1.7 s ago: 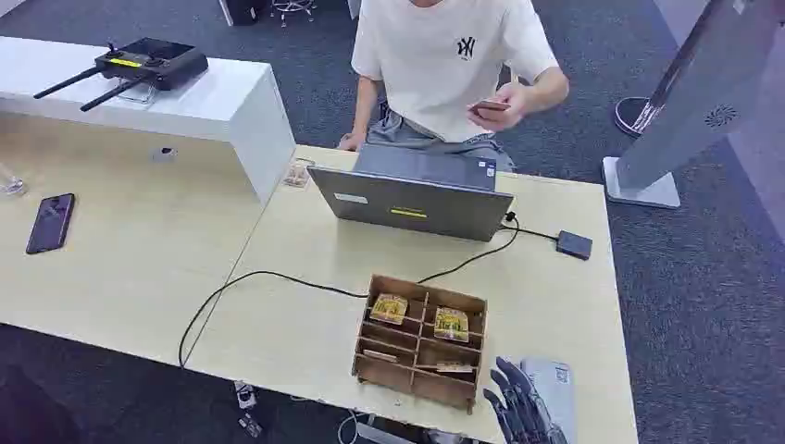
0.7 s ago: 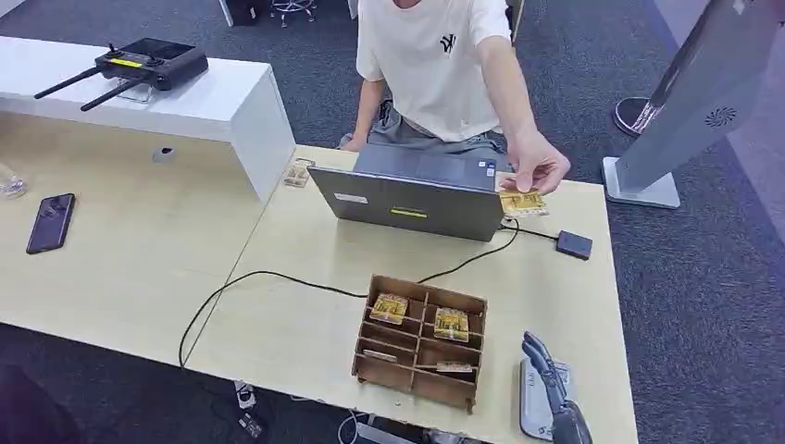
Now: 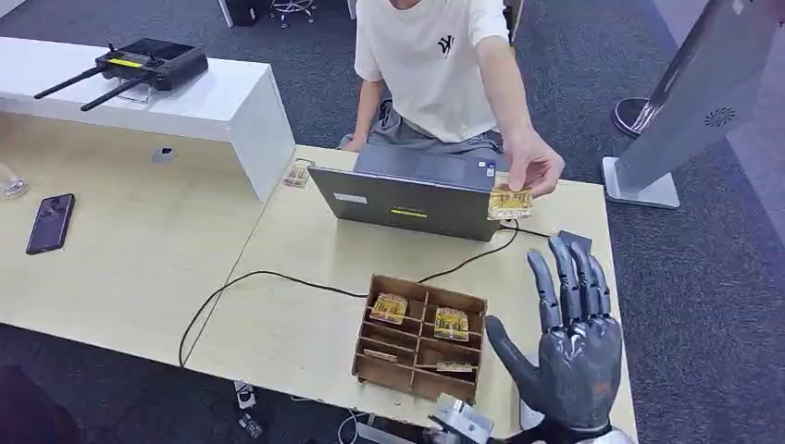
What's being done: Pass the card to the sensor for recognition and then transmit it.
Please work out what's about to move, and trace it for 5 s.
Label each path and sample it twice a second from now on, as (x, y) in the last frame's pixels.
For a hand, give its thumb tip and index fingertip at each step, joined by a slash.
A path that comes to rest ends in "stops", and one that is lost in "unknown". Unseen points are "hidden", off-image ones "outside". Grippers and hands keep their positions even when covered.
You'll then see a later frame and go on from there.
yellow-brown printed card: (510, 204) (516, 222) (520, 233) hidden hidden (579, 295) (584, 382) (534, 417) (522, 418) (530, 418) (539, 404)
robot hand: (491, 320)/(534, 253) (508, 283)/(529, 219) (526, 255)/(532, 213) (543, 249)/(543, 237) (559, 255)/(560, 244) (587, 301)/(593, 292) (597, 392)/(606, 384) (545, 424)/(556, 415) (532, 424)/(544, 417) (540, 423)/(551, 416) (550, 410)/(561, 402)
human hand on the left: (361, 148)/(350, 153) (361, 148)/(350, 153) (361, 148)/(350, 153) (361, 148)/(350, 153) (384, 99)/(387, 99) (416, 24)/(441, 17) (408, 36)/(431, 31) (381, 106)/(381, 119) (372, 141)/(362, 151) stops
human hand on the right: (515, 188)/(526, 194) (517, 202)/(532, 208) (528, 218)/(544, 222) (519, 195)/(532, 200) (484, 146)/(485, 155) (480, 150)/(472, 155) stops

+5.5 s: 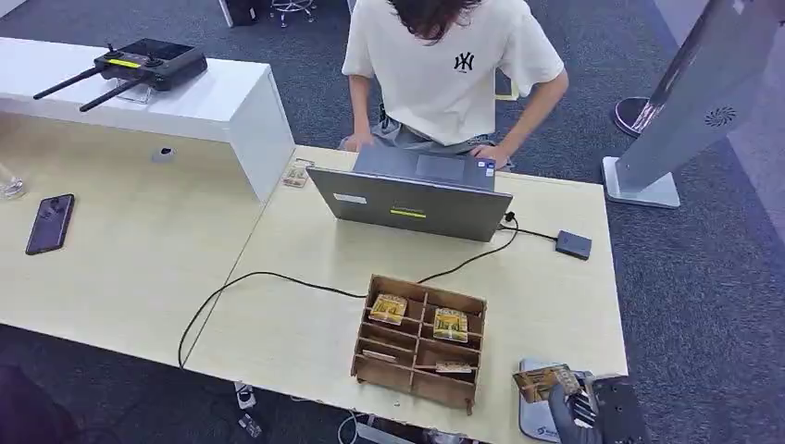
yellow-brown printed card: (547, 383) (561, 381) (565, 382) (564, 385) (561, 385) (558, 386) (553, 386) (552, 386) (551, 385) (556, 379) (548, 374)
robot hand: (558, 389)/(569, 381) (571, 385)/(582, 379) (574, 386)/(586, 380) (572, 388)/(584, 382) (571, 388)/(582, 383) (569, 388)/(579, 383) (565, 388)/(575, 382) (564, 388)/(574, 381) (563, 388)/(573, 381) (568, 383)/(578, 376) (562, 379)/(570, 371)
human hand on the left: (372, 141)/(362, 151) (372, 141)/(362, 151) (372, 141)/(362, 151) (372, 141)/(362, 151) (372, 141)/(362, 151) (371, 141)/(361, 151) (369, 142)/(360, 152) (378, 132)/(370, 141) (389, 119)/(382, 128) (391, 109)/(385, 118) (381, 109)/(375, 118)
human hand on the right: (478, 148)/(470, 153) (478, 148)/(470, 153) (478, 148)/(470, 153) (478, 148)/(470, 153) (478, 148)/(470, 153) (476, 147)/(469, 153) (469, 146)/(461, 153) (490, 159)/(486, 169) (518, 174)/(519, 188) (537, 185)/(541, 201) (539, 187)/(543, 202)

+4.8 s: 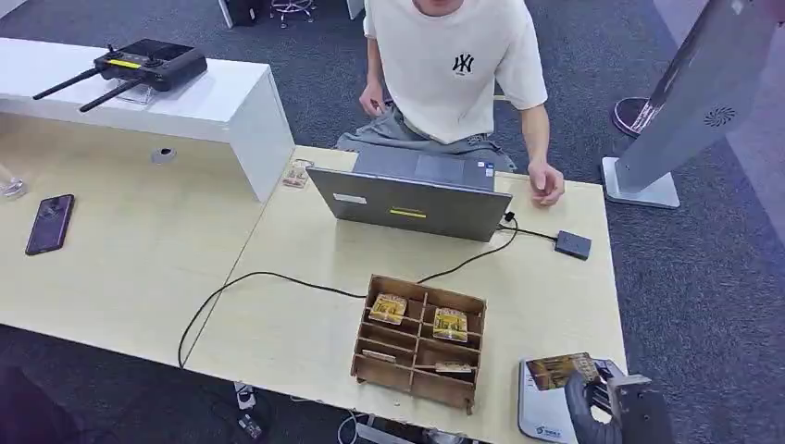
yellow-brown printed card: (563, 370) (525, 379) (516, 316) (506, 254) (497, 191) (477, 187) (461, 184) hidden hidden hidden hidden
robot hand: (575, 377)/(585, 369) (542, 383)/(548, 373) (529, 322)/(534, 310) (517, 262)/(520, 247) (504, 201)/(507, 184) (491, 209)/(511, 164) (478, 227)/(510, 159) (463, 281)/(489, 216) (448, 335)/(468, 273) (437, 378)/(450, 321) (439, 380)/(445, 330)
human hand on the left: (383, 105)/(377, 115) (379, 114)/(372, 123) (373, 114)/(374, 127) (368, 114)/(376, 132) (362, 114)/(378, 136) (354, 120)/(370, 138) (350, 125)/(365, 140) (364, 130)/(372, 143) (378, 135)/(380, 145) (389, 139)/(387, 147) (390, 140)/(388, 149)
human hand on the right: (540, 188)/(543, 202) (538, 186)/(542, 201) (519, 176)/(543, 196) (500, 165)/(544, 191) (481, 155)/(545, 186) (475, 167)/(510, 182) (468, 175)/(481, 178) (461, 165)/(470, 170) (454, 156)/(460, 163) (450, 149)/(452, 157) (453, 150)/(455, 158)

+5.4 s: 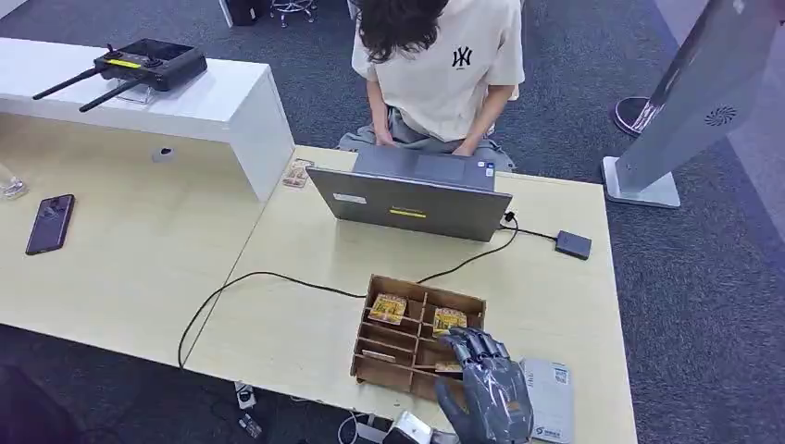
brown printed card: (454, 369) (454, 369) (454, 369) (455, 371) (455, 372) (456, 374) (462, 361) (479, 357) (488, 358) stops
robot hand: (440, 381)/(442, 337) (443, 379)/(444, 350) (446, 377)/(446, 363) (448, 377)/(448, 364) (449, 377)/(450, 366) (450, 377)/(451, 367) (458, 363)/(458, 352) (487, 363)/(490, 353) (501, 364)/(505, 354) (506, 365)/(511, 354) (508, 365)/(512, 354)
human hand on the left: (391, 141)/(389, 150) (391, 141)/(389, 150) (391, 141)/(389, 150) (393, 141)/(390, 150) (395, 142)/(390, 150) (396, 142)/(391, 150) (394, 140)/(391, 150) (394, 136)/(389, 148) (378, 109)/(374, 122) (373, 91)/(368, 104) (391, 94)/(381, 107)
human hand on the right: (455, 151)/(457, 158) (459, 152)/(461, 159) (459, 152)/(461, 159) (458, 152)/(460, 159) (456, 152)/(459, 159) (455, 152)/(457, 159) (457, 152)/(460, 159) (457, 152)/(460, 159) (429, 135)/(428, 144) (405, 113)/(400, 124) (399, 90)/(393, 101)

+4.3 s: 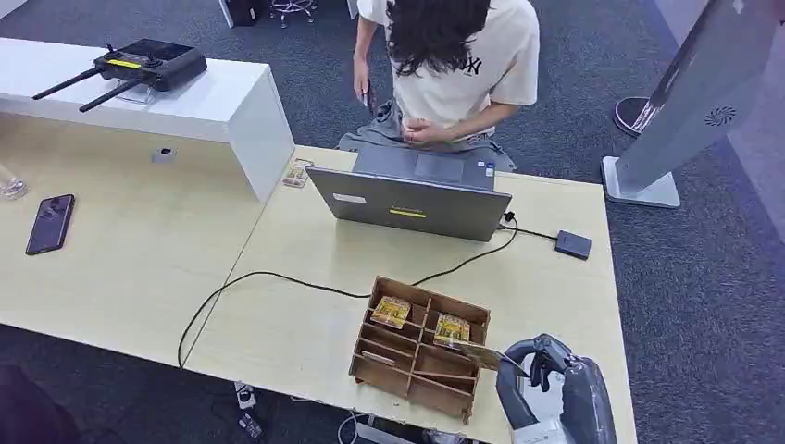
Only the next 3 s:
brown printed card: (492, 359) (493, 359) (500, 351) (501, 290) hidden hidden hidden
robot hand: (505, 364)/(510, 354) (507, 365)/(512, 354) (512, 358)/(516, 348) (506, 295)/(511, 284) (515, 217)/(517, 205) (526, 196)/(534, 172) (529, 206)/(546, 162)
human hand on the left: (365, 90)/(363, 103) (384, 93)/(376, 106) (399, 99)/(388, 112) (397, 112)/(388, 123) (387, 125)/(382, 137) (382, 134)/(378, 146) (381, 140)/(375, 150)
human hand on the right: (407, 123)/(404, 132) (401, 100)/(396, 110) (407, 90)/(400, 99) (492, 158)/(497, 167) (533, 181)/(546, 192) (532, 168)/(546, 179) (540, 169)/(556, 179)

